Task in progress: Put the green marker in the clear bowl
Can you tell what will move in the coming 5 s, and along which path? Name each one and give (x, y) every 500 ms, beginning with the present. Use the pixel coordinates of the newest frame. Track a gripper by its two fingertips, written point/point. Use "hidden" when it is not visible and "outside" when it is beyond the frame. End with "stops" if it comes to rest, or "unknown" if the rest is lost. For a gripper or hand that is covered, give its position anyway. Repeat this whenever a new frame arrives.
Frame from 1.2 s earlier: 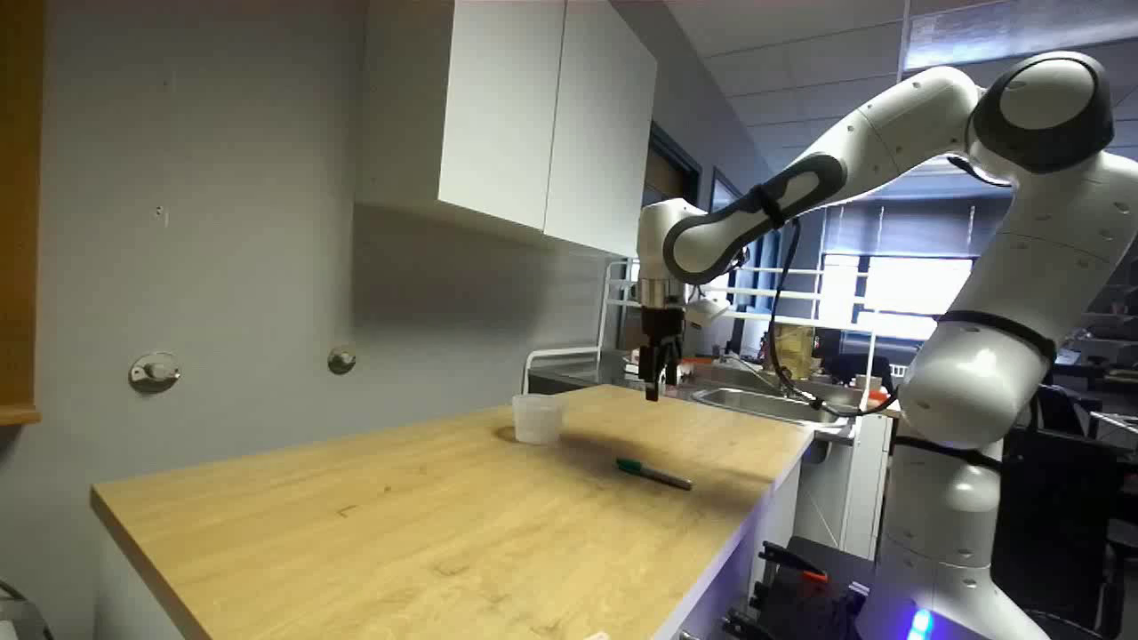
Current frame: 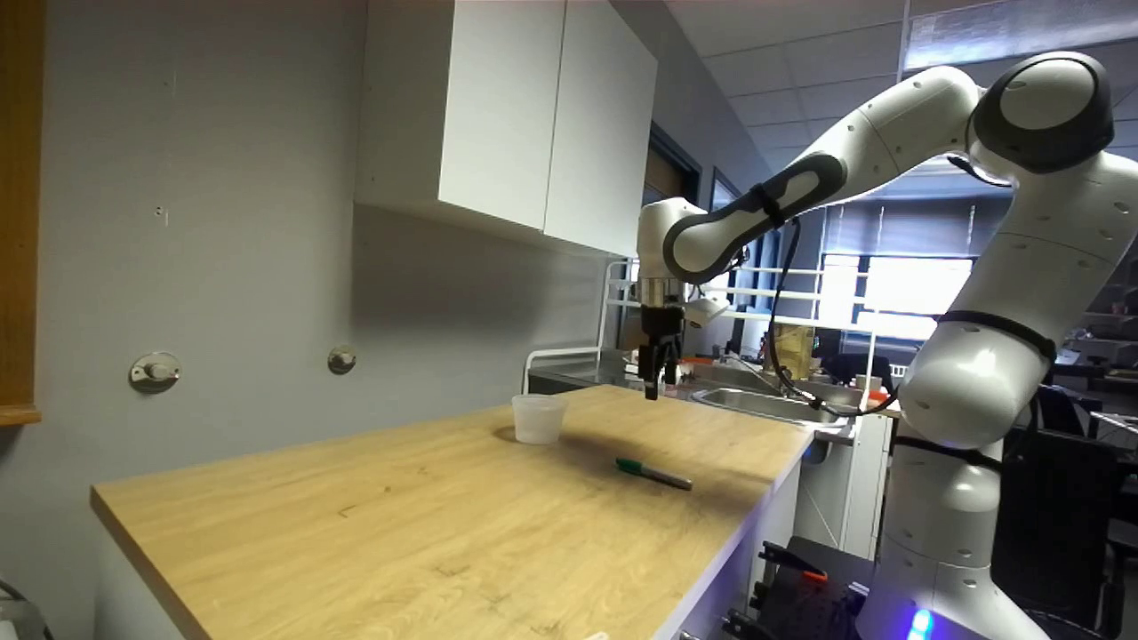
green marker: (653, 475) (653, 475) (653, 475) (653, 475) (653, 475) (655, 473) (658, 471) (654, 449) (642, 404) (609, 358) (564, 342)
gripper: (669, 381)/(651, 396) (668, 387)/(650, 402) (657, 409)/(641, 425) (646, 427)/(630, 443) (643, 441)/(627, 459) (642, 461)/(631, 474) (638, 463)/(633, 468) (637, 444)/(632, 449) (626, 392)/(619, 396) (598, 346)/(590, 350) (552, 326)/(544, 329)

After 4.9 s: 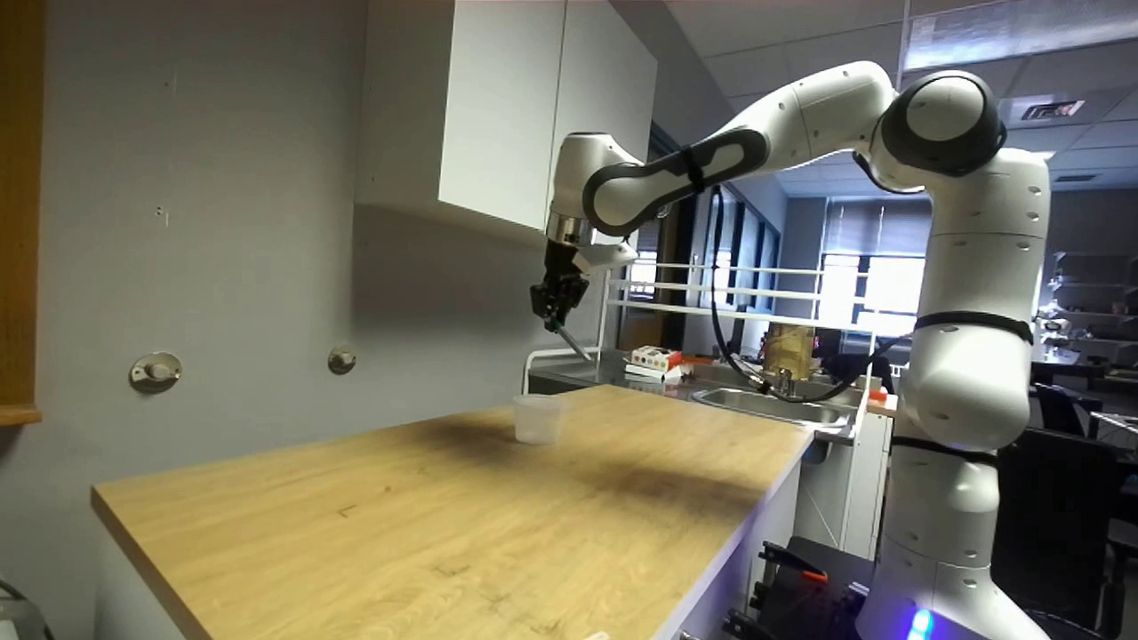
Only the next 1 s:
green marker: (569, 340) (534, 356) (527, 373)
gripper: (558, 326)/(550, 328) (522, 341)/(514, 344) (514, 359)/(506, 362)

